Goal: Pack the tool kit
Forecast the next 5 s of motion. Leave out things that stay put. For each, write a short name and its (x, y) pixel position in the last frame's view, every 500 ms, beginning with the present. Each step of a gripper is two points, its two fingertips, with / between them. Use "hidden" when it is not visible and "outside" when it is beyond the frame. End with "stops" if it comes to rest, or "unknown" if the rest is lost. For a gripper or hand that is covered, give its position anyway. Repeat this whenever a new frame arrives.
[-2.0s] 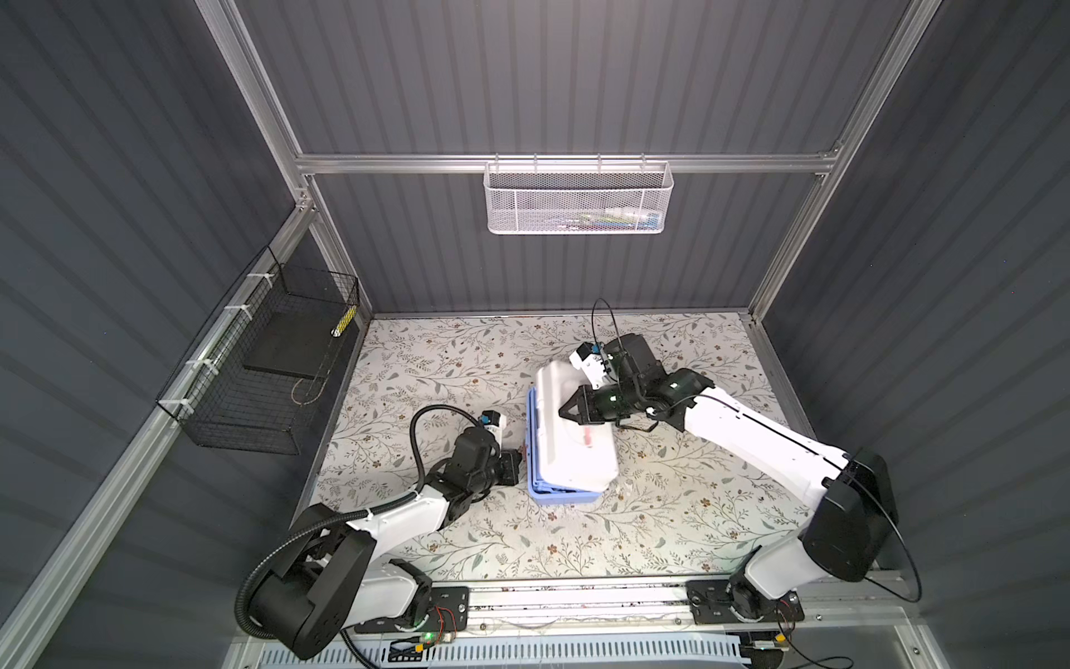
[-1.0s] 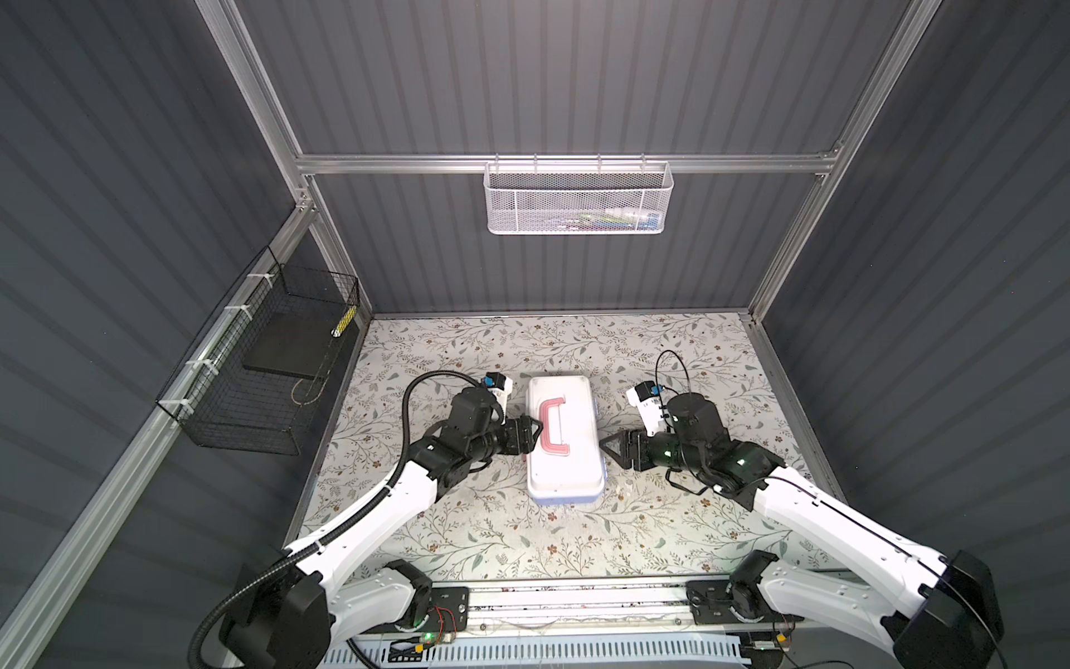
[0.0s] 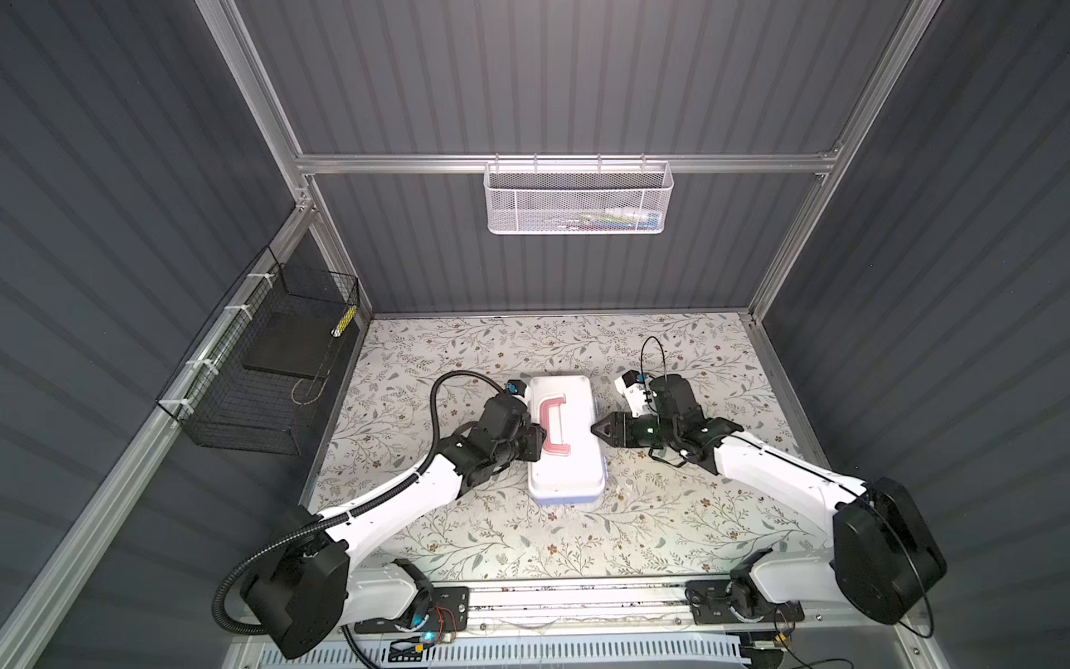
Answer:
white and blue toolbox with pink handle: (565, 440) (573, 441) (581, 441) stops
robot's left gripper: (532, 433)/(547, 435) (545, 449)/(560, 450) (553, 455)/(588, 463) (480, 456)/(525, 460) (507, 473)/(546, 488) (520, 464)/(557, 482) (517, 456)/(555, 472) (509, 451)/(549, 462) (507, 452)/(541, 458) (515, 450)/(547, 454) (521, 460)/(550, 460)

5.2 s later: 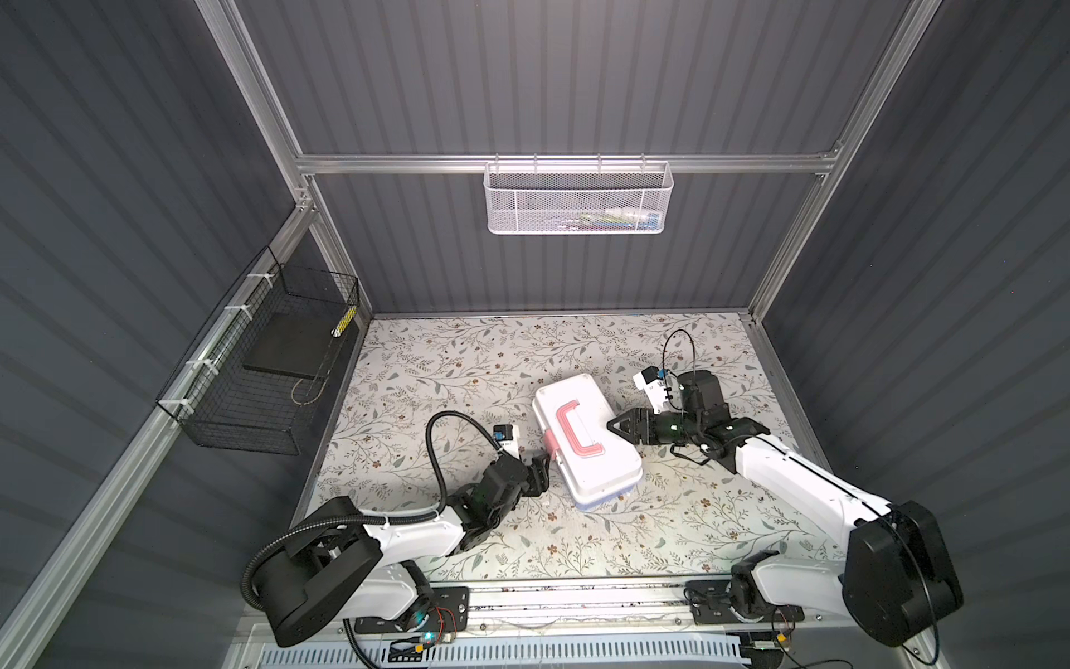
robot's left gripper: (523, 457)/(549, 457) (528, 456)/(549, 454) (534, 455)/(550, 454) (535, 455)/(551, 454) (537, 455)/(551, 454) (541, 455)/(554, 453) (545, 453)/(560, 452) stops

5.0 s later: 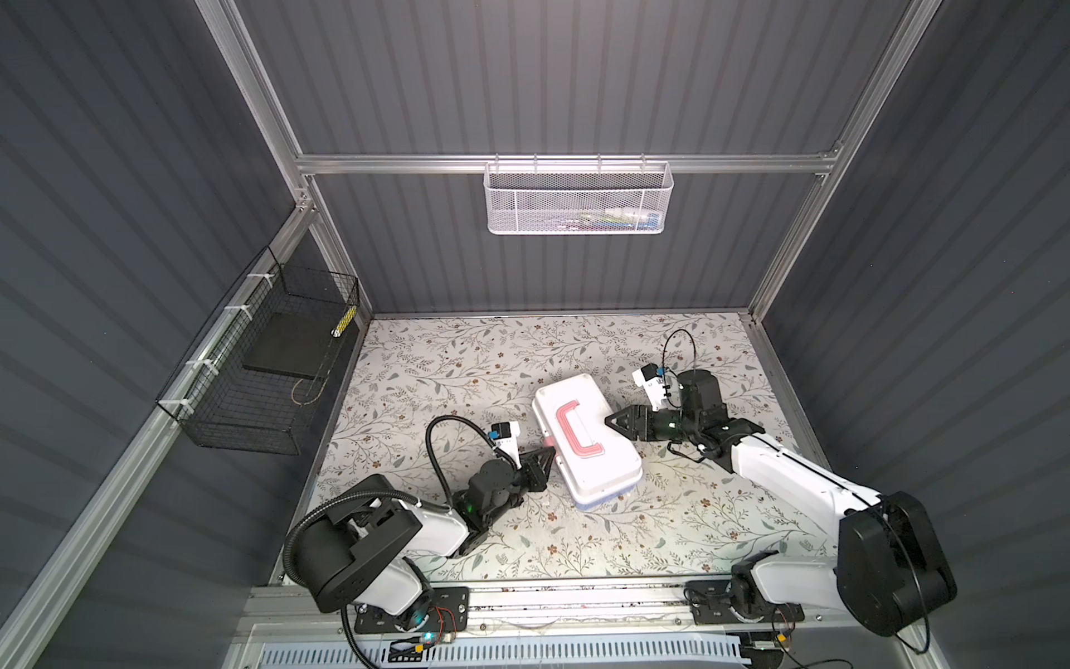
robot's left gripper: (549, 450)/(554, 449) (549, 449)/(553, 448) (546, 442)/(550, 442) (521, 448)/(522, 448) (533, 459)/(534, 459) (545, 453)/(545, 453) (549, 453)/(549, 453) (530, 439)/(531, 439) (381, 426)/(424, 407) (388, 435)/(428, 422) (413, 406)/(451, 402)
robot's right gripper: (605, 423)/(617, 424) (605, 423)/(617, 423) (605, 423)/(617, 424) (606, 424)/(618, 424) (606, 425)/(618, 425) (605, 424)/(617, 424) (604, 423)/(616, 422) (616, 428)/(629, 428) (698, 406)/(731, 415) (700, 408)/(737, 414) (697, 395)/(740, 399)

